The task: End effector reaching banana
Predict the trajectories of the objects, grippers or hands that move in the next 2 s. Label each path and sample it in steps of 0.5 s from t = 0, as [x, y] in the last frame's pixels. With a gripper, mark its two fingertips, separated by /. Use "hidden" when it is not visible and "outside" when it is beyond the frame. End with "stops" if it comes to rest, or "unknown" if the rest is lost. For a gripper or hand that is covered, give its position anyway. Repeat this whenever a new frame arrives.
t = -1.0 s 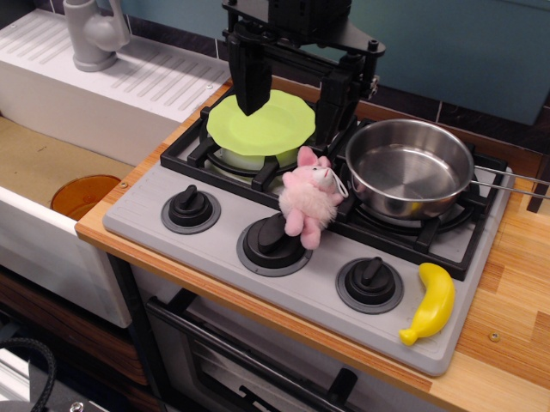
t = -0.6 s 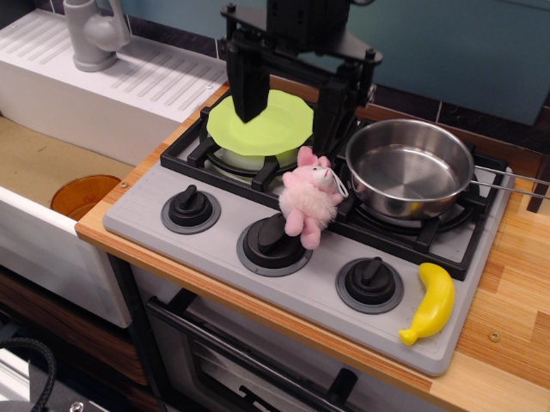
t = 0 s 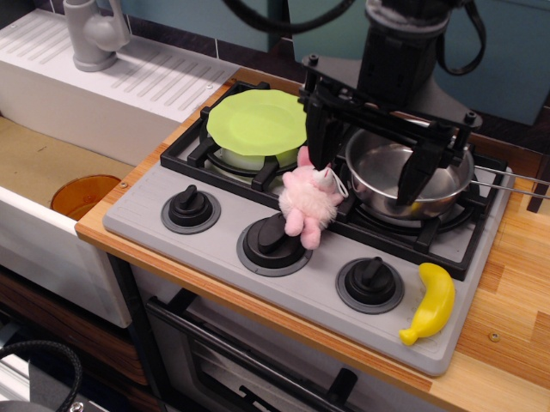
black two-finger gripper: [320, 169]/[402, 204] [369, 217]/[456, 255] [381, 278]/[470, 317] [386, 304]/[468, 344] [388, 323]/[463, 366]

